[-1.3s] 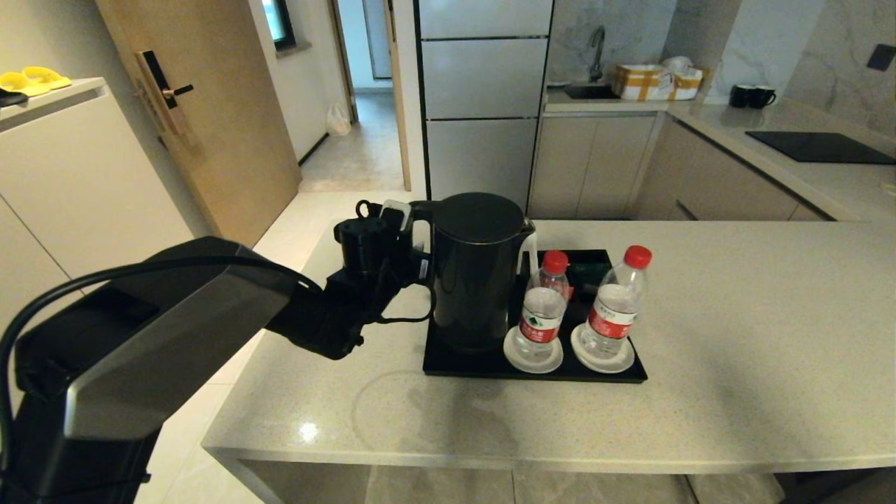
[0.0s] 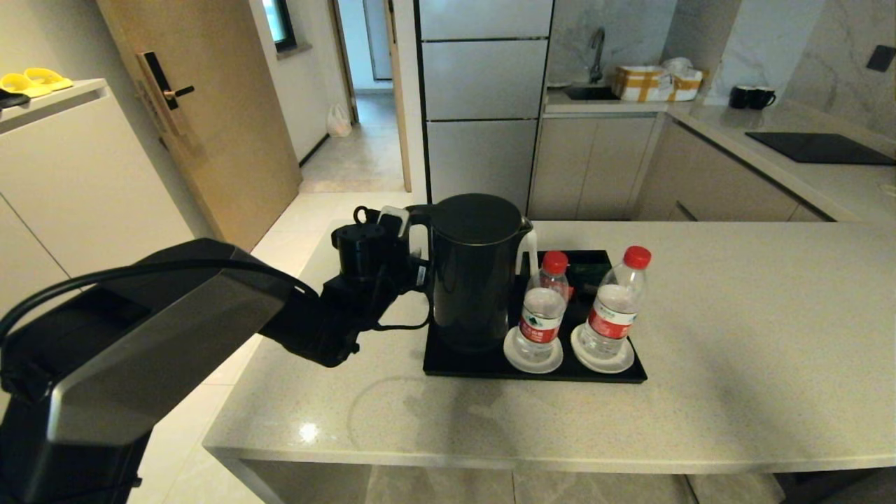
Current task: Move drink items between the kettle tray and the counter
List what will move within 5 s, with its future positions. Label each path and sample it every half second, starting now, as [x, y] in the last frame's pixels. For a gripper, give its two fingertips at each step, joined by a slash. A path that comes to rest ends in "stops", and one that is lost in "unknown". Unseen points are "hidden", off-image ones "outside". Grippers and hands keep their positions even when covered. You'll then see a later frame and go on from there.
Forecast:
robot's left gripper: [410, 255]/[421, 258] [401, 257]/[431, 266] [392, 253]/[434, 264] [385, 246]/[435, 258] [380, 241]/[435, 252] [368, 238]/[427, 249] [350, 230]/[413, 239] [293, 213]/[365, 220] [126, 147]/[183, 148] outside outside

